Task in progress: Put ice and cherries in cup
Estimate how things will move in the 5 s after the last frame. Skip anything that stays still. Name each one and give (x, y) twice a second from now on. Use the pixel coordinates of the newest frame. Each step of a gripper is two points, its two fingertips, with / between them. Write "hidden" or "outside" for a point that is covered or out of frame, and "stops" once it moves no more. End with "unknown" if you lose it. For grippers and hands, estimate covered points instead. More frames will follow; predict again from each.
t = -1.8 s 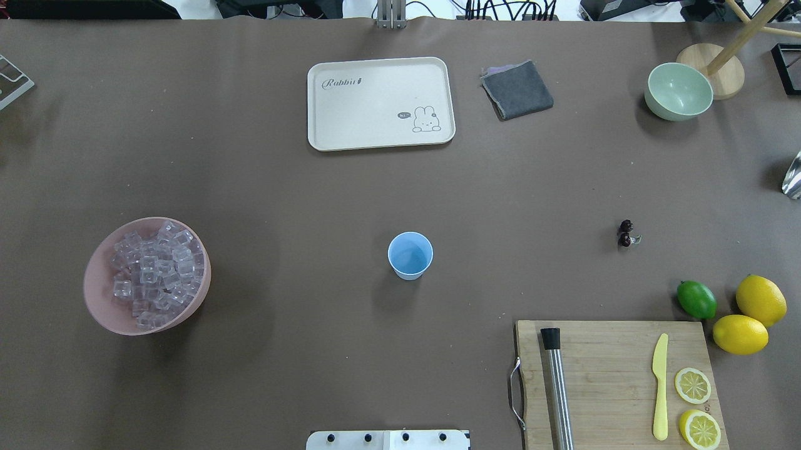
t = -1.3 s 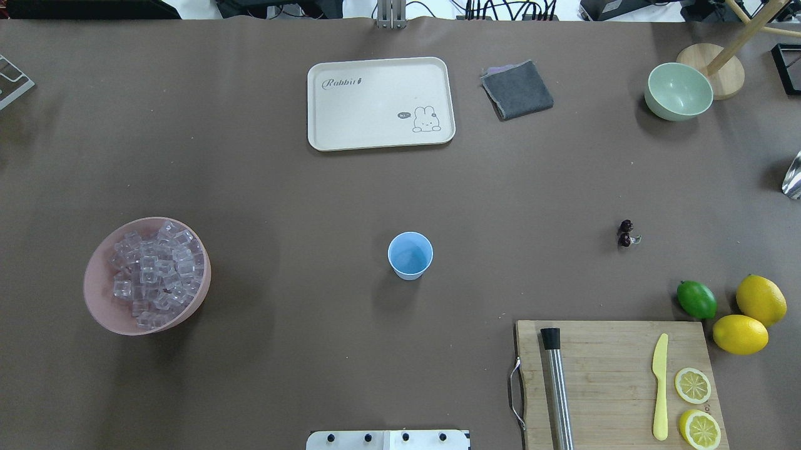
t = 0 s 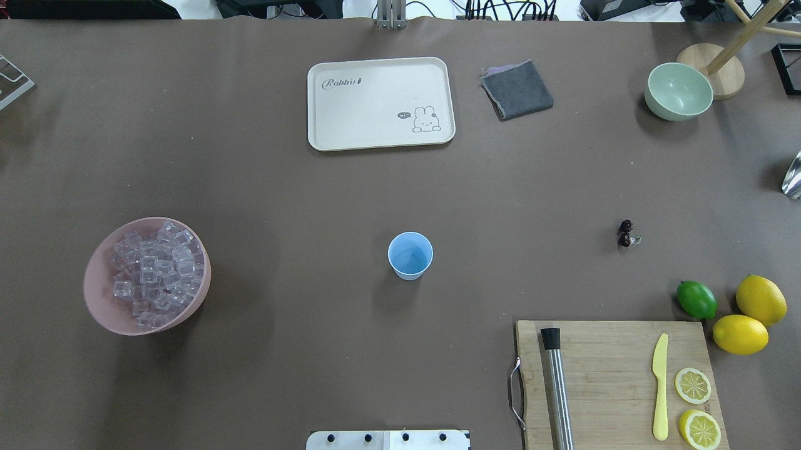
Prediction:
robot's left gripper: outside outside outside (39, 210)/(81, 213) (122, 238)/(167, 240) (145, 242)/(190, 250) (152, 230)/(190, 248) (156, 229)/(193, 250) (149, 231)/(186, 250) (151, 234)/(190, 250) (156, 234)/(194, 249)

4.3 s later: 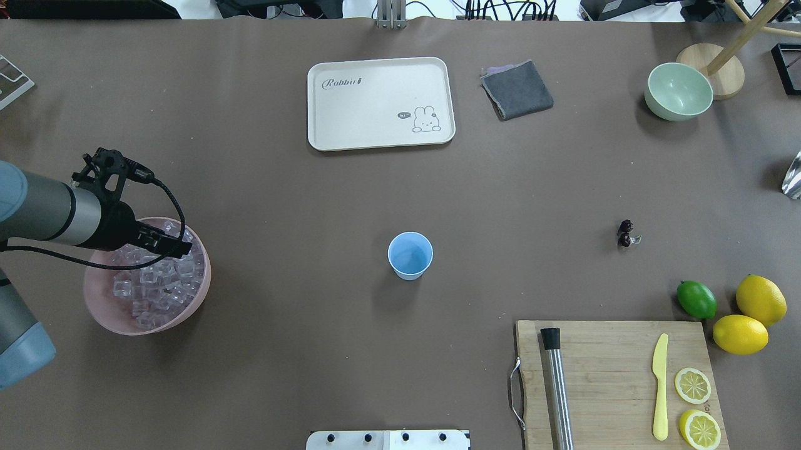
robot's left gripper: (150, 232)/(188, 249) (154, 234)/(192, 250) (159, 234)/(194, 249) (164, 235)/(197, 248) (164, 235)/(197, 248) (167, 232)/(197, 244) (167, 232)/(195, 243) (168, 232)/(196, 243) (174, 234)/(195, 242) (175, 233)/(195, 241) (170, 228)/(190, 236)

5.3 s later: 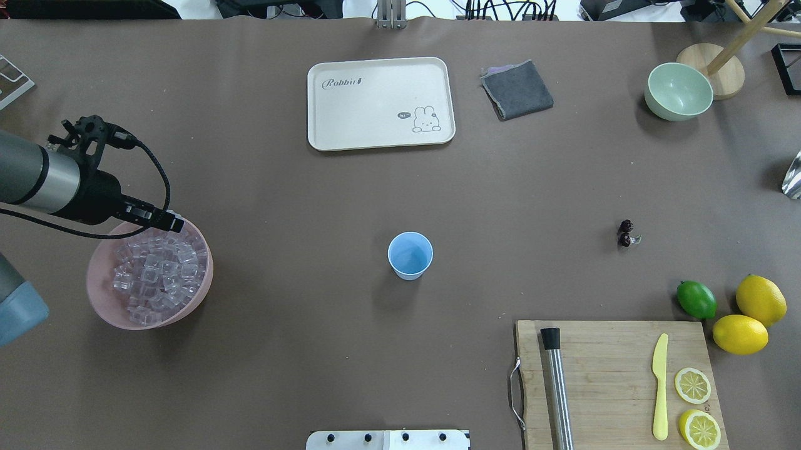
clear ice cube: (175, 221) (220, 205) (268, 191) (358, 215) (393, 238) (408, 257) stops
robot's left gripper: (161, 220)/(181, 227) (167, 206)/(187, 211) (258, 199)/(280, 198) (346, 226)/(370, 224) (376, 240)/(400, 238) (390, 253)/(414, 252) (404, 256)/(428, 256) (395, 252)/(433, 251) (381, 248)/(430, 247) (306, 237)/(358, 242) (188, 231)/(237, 248)

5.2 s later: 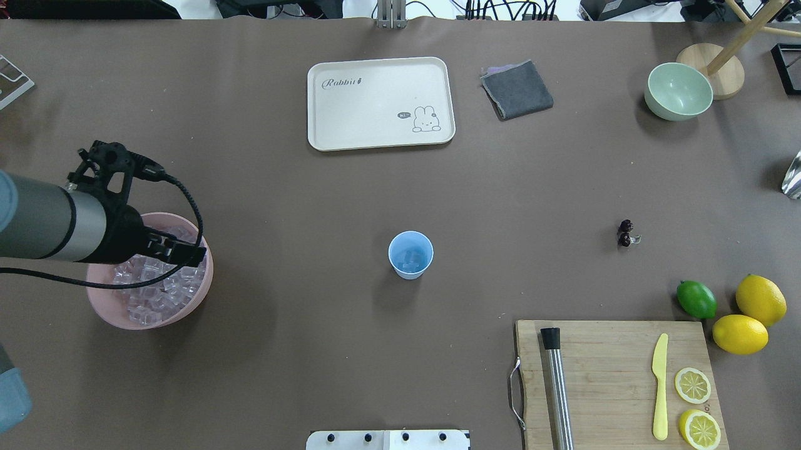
clear ice cube: (139, 289) (139, 289) hidden hidden (139, 289) (139, 289) (139, 289) (144, 280) (177, 254) (229, 236) (283, 219)
robot's left gripper: (156, 236)/(205, 254) (103, 260)/(147, 281) (111, 261)/(154, 281) (110, 267)/(152, 288) (112, 274)/(152, 293) (124, 280)/(147, 292) (131, 282)/(144, 289) (138, 271)/(151, 278) (174, 248)/(186, 254) (222, 226)/(235, 231) (269, 213)/(283, 216)

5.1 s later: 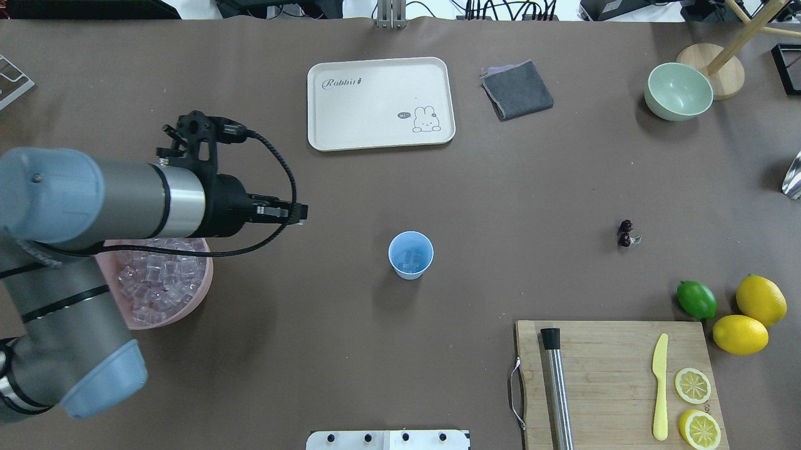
clear ice cube: (299, 214) (375, 229) (411, 234) (414, 249) (416, 257) hidden (408, 257) stops
robot's left gripper: (293, 211)/(307, 213) (364, 224)/(379, 226) (395, 225)/(409, 226) (403, 238)/(418, 239) (396, 250)/(438, 254) (358, 242)/(408, 248) (222, 191)/(275, 207) outside outside outside outside
robot's right gripper: outside outside outside outside outside outside outside (793, 180)/outside (690, 177)/(741, 184) (619, 199)/(667, 201) (613, 209)/(657, 213)

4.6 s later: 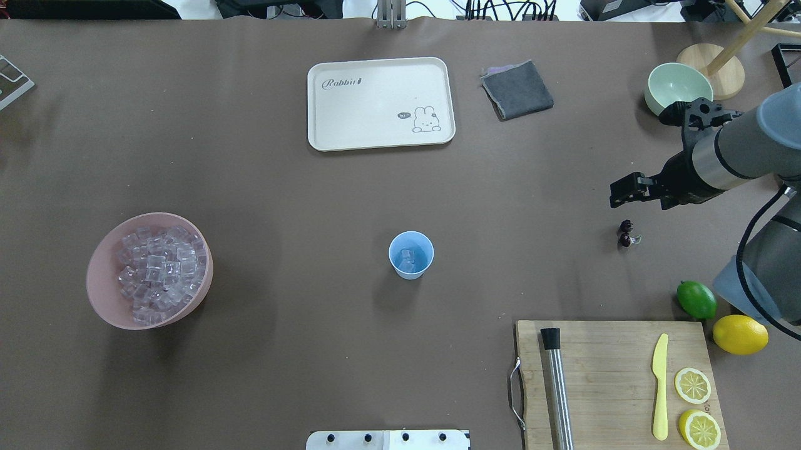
dark cherries: (627, 234) (627, 234) (627, 234) (627, 234) (626, 233) (623, 231) (619, 230) (585, 222) (507, 205) hidden hidden
robot's right gripper: (614, 202)/(661, 203) (613, 211)/(656, 215) (609, 224)/(649, 228) (606, 232)/(645, 236) (618, 238)/(643, 241) (620, 238)/(642, 240) (621, 237)/(628, 238) (586, 223)/(593, 224) (480, 215)/(488, 218) (405, 244)/(413, 248) (388, 248)/(417, 260)

